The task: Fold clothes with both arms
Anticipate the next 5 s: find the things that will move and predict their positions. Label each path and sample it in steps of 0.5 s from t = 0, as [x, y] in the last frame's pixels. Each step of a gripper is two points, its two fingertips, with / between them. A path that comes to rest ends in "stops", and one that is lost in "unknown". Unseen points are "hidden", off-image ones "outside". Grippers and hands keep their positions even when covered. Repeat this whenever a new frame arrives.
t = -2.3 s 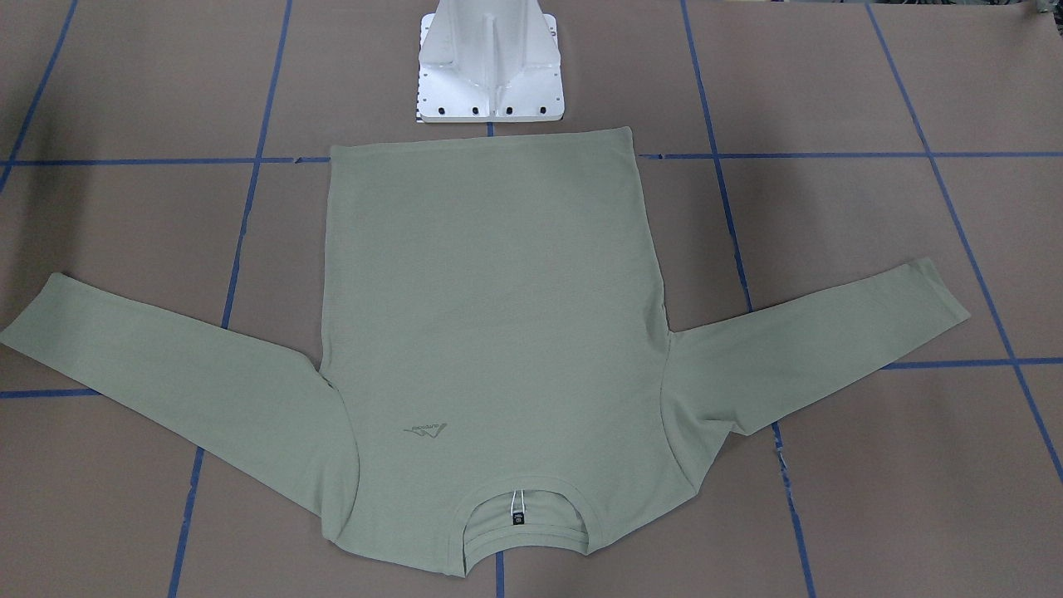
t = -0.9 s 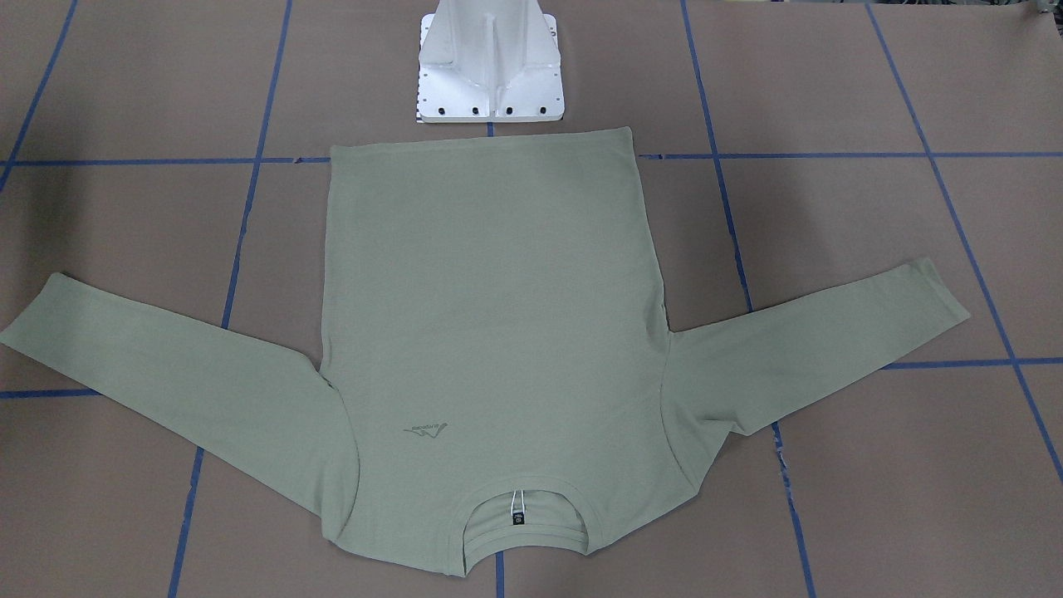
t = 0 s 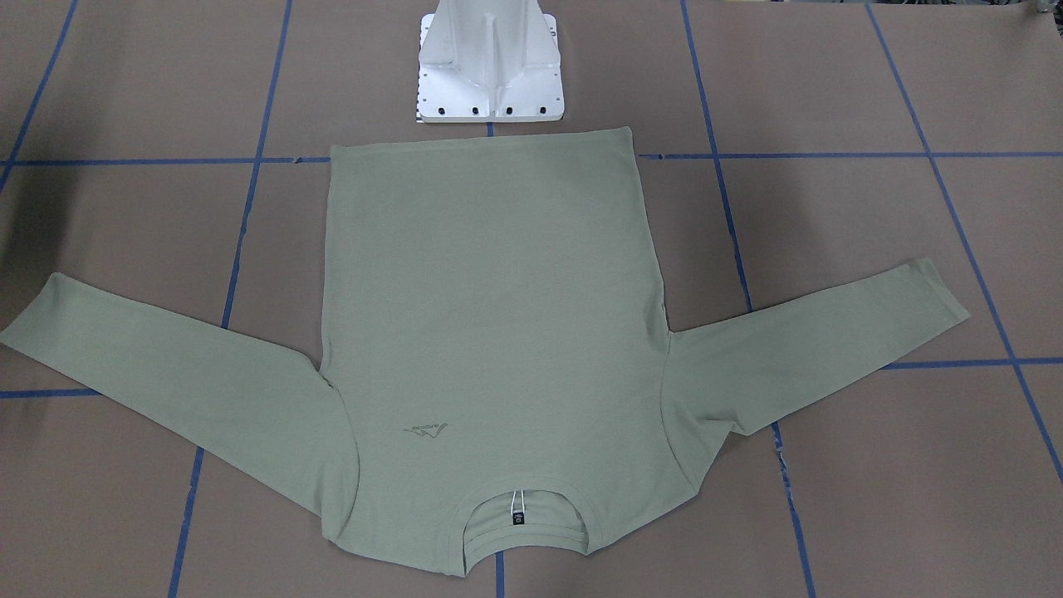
sage green long-sleeved shirt: [493, 354] [493, 354] [493, 354] [493, 354] [493, 354] [493, 354] [493, 354] [493, 354] [493, 354] [499, 354] [518, 354]
robot's right gripper: outside [19, 331]/outside [31, 328]/outside [39, 326]/outside [38, 331]/[3, 336] [35, 332]/[2, 337] [32, 333]/outside [19, 337]/[17, 337] [13, 331]/[11, 332] [40, 290]/[37, 290] [216, 286]/[212, 286]

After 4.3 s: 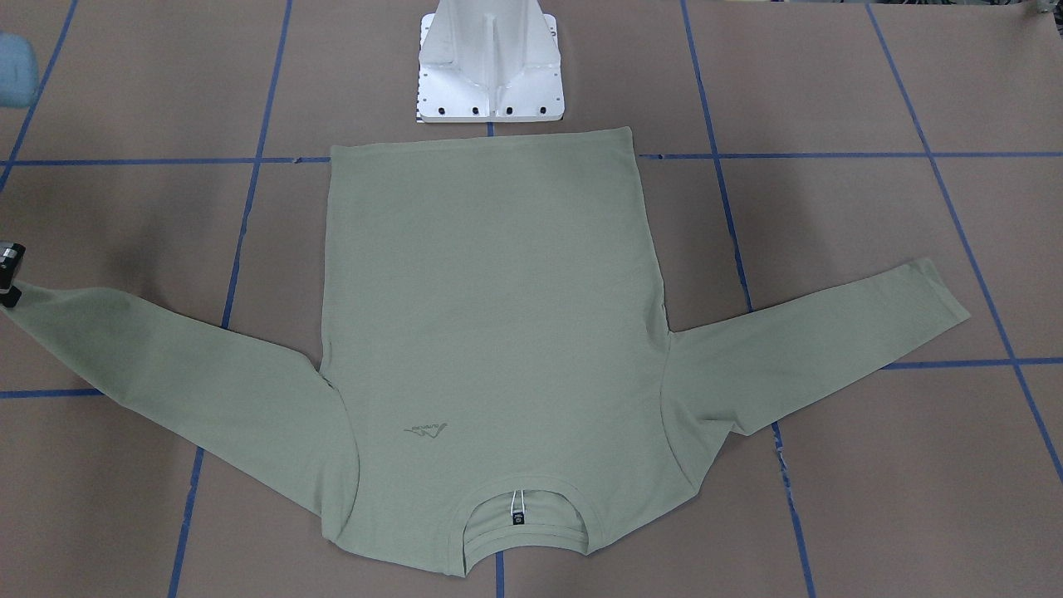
sage green long-sleeved shirt: [493, 354] [512, 354] [527, 353] [536, 351] stops
robot's left gripper: outside outside outside outside outside outside outside outside outside/[1056, 263] [1030, 285]/[982, 276] [997, 303]/[962, 297]
robot's right gripper: [17, 303]/[14, 303] [152, 278]/[149, 278] [355, 311]/[352, 310] [513, 337]/[510, 336] [577, 338]/[575, 338] [606, 360]/[602, 359] [647, 369]/[592, 364] [593, 414]/[511, 410] [378, 458]/[285, 466] [237, 466]/[141, 481] [222, 466]/[126, 481]

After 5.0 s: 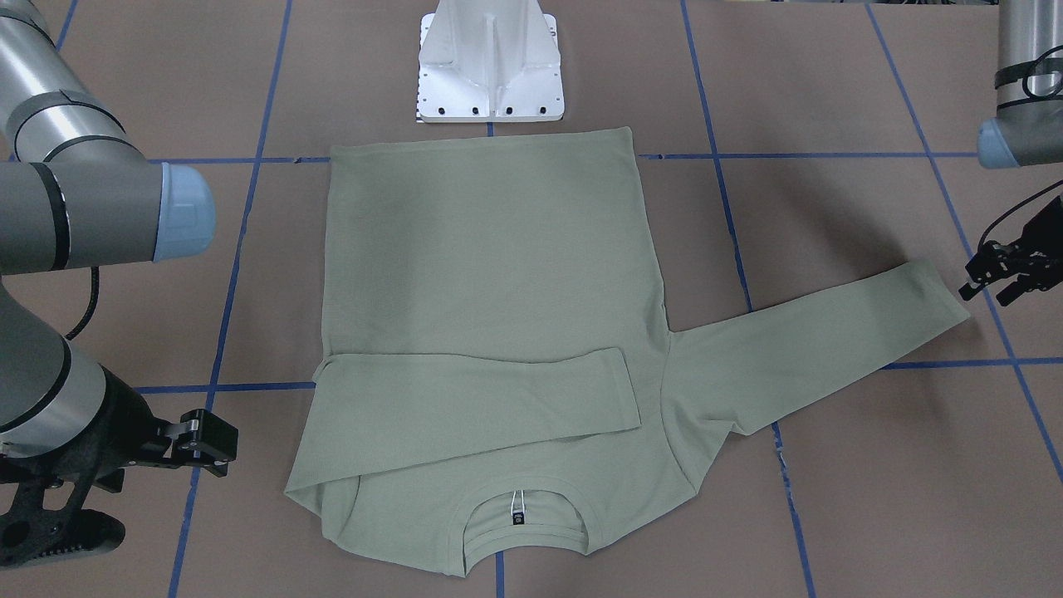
sage green long-sleeved shirt: [538, 350] [538, 350] [538, 350] [538, 350] [538, 350] [538, 350] [531, 351] [520, 351] [508, 352] stops
robot's left gripper: [997, 303]/[961, 297] [982, 314]/[946, 308] [974, 315]/[941, 309] [969, 315]/[940, 309] [962, 315]/[944, 311] [946, 311]/[945, 310] [923, 308]/[921, 308] [853, 318]/[851, 318] [653, 325]/[651, 325] [479, 346]/[477, 346] [414, 346]/[413, 346]
robot's right gripper: [222, 466]/[126, 481] [220, 466]/[124, 481] [219, 466]/[124, 481] [218, 466]/[122, 480] [217, 465]/[122, 479] [219, 463]/[123, 478] [213, 460]/[119, 474] [208, 459]/[114, 473] [197, 461]/[103, 474] stops

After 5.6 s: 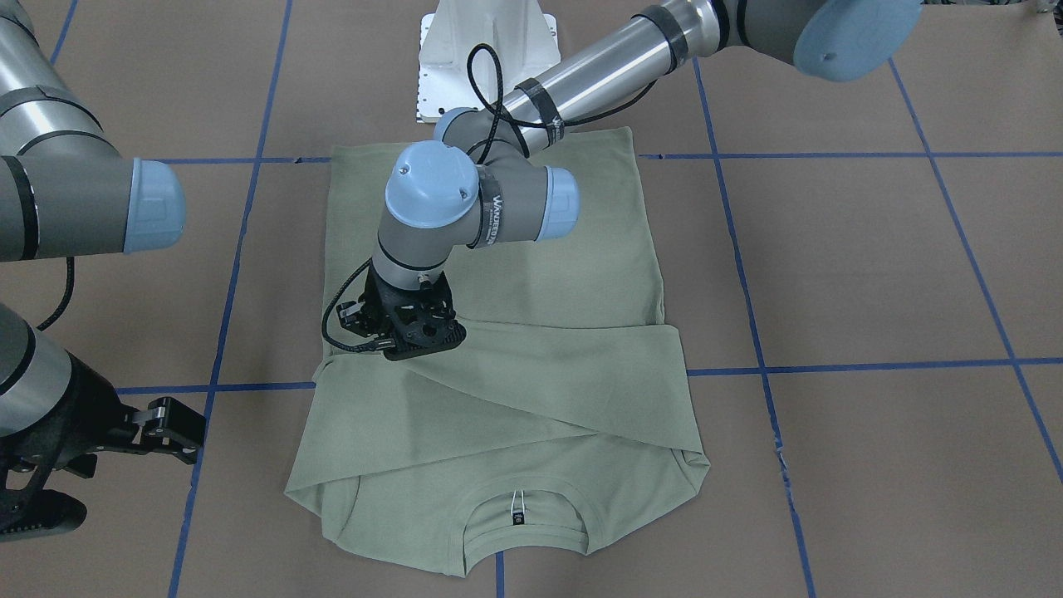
robot's left gripper: [382, 341]/[380, 341] [378, 339]/[343, 345] [432, 329]/[366, 330] [560, 326]/[499, 319] [661, 245]/[607, 232] [684, 163]/[640, 152] [656, 134]/[629, 134] [635, 138]/[613, 140] [632, 139]/[612, 141] [614, 133]/[611, 133] [605, 117]/[603, 117]
robot's right gripper: [192, 454]/[98, 467] [194, 453]/[101, 466] [224, 434]/[135, 444] [302, 340]/[227, 343] [335, 206]/[273, 204] [350, 155]/[302, 153] [358, 136]/[313, 134] stops

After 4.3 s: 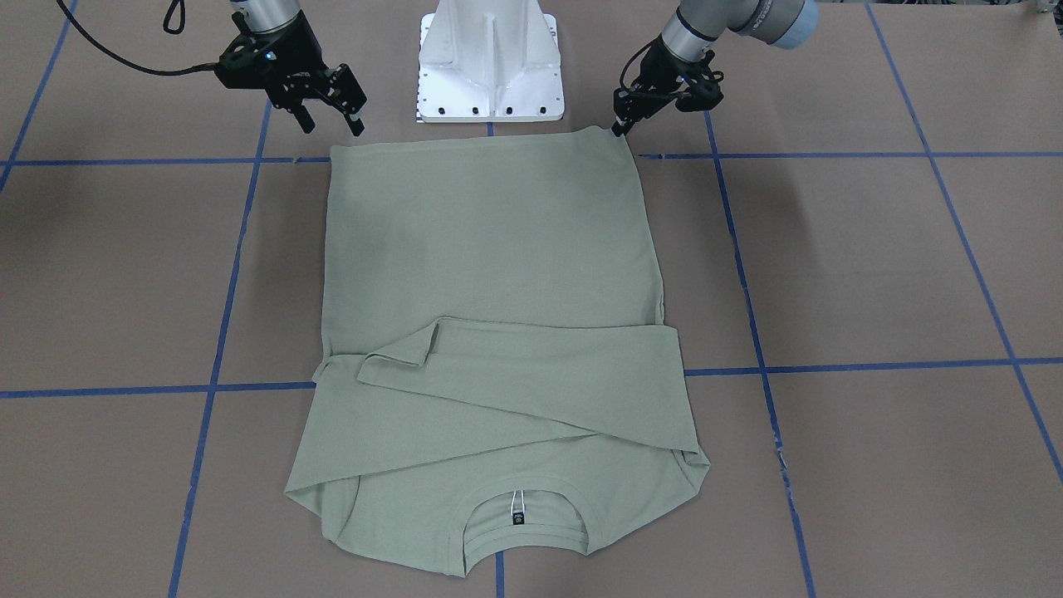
robot's left gripper: [618, 136]/[611, 136] [609, 127]/[608, 127] [600, 103]/[599, 103] [599, 101]/[597, 101] [599, 101]/[597, 101] [598, 100]/[597, 100] [598, 100]/[597, 100] [598, 100]/[597, 100] [598, 99]/[596, 99] [597, 99]/[596, 99] [592, 75]/[590, 75]
robot's right gripper: [359, 136]/[314, 133] [356, 136]/[311, 133] [344, 137]/[306, 125] [348, 137]/[311, 122] [361, 145]/[326, 132] [355, 155]/[320, 142] [353, 159]/[319, 147] [352, 160]/[322, 148] [352, 160]/[325, 150] [346, 158]/[342, 156] [332, 129]/[330, 129]

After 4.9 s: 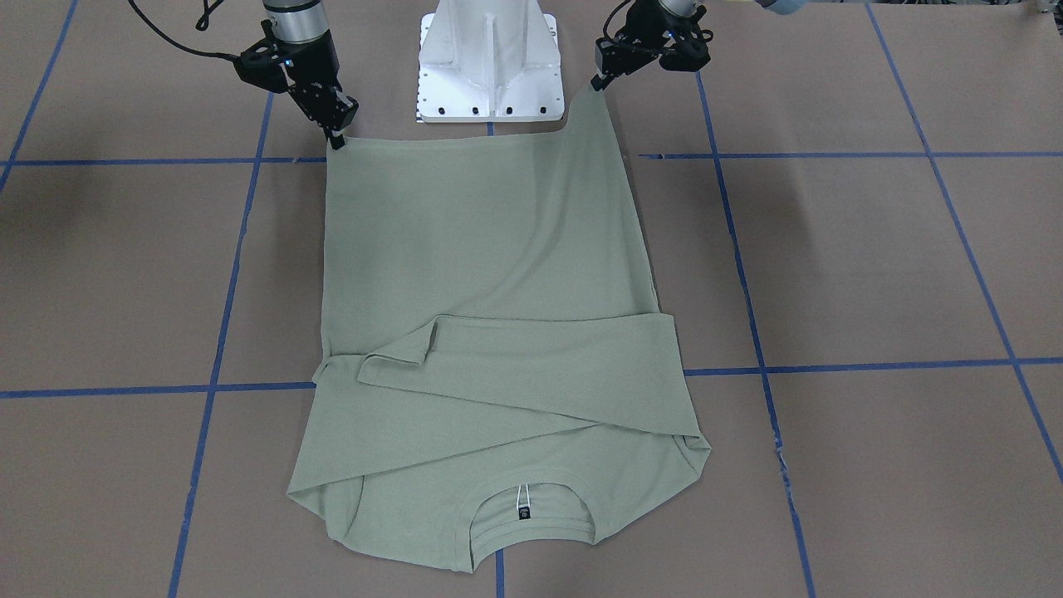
sage green long-sleeved shirt: [497, 344] [491, 321] [486, 299] [487, 305] [493, 334] [495, 345] stops
robot's left gripper: [594, 89]/[593, 89] [600, 4]/[598, 4] [603, 53]/[602, 53] [640, 185]/[638, 185] [681, 296]/[679, 296] [695, 393]/[692, 393] [690, 404]/[688, 405] [691, 369]/[662, 366] [698, 275]/[647, 262] [668, 256]/[624, 249] [651, 251]/[616, 245]
robot's right gripper: [339, 147]/[337, 147] [305, 41]/[304, 41] [308, 60]/[306, 60] [307, 189]/[305, 188] [331, 325]/[329, 323] [330, 428]/[327, 427] [308, 446]/[303, 444] [327, 457]/[274, 440] stops

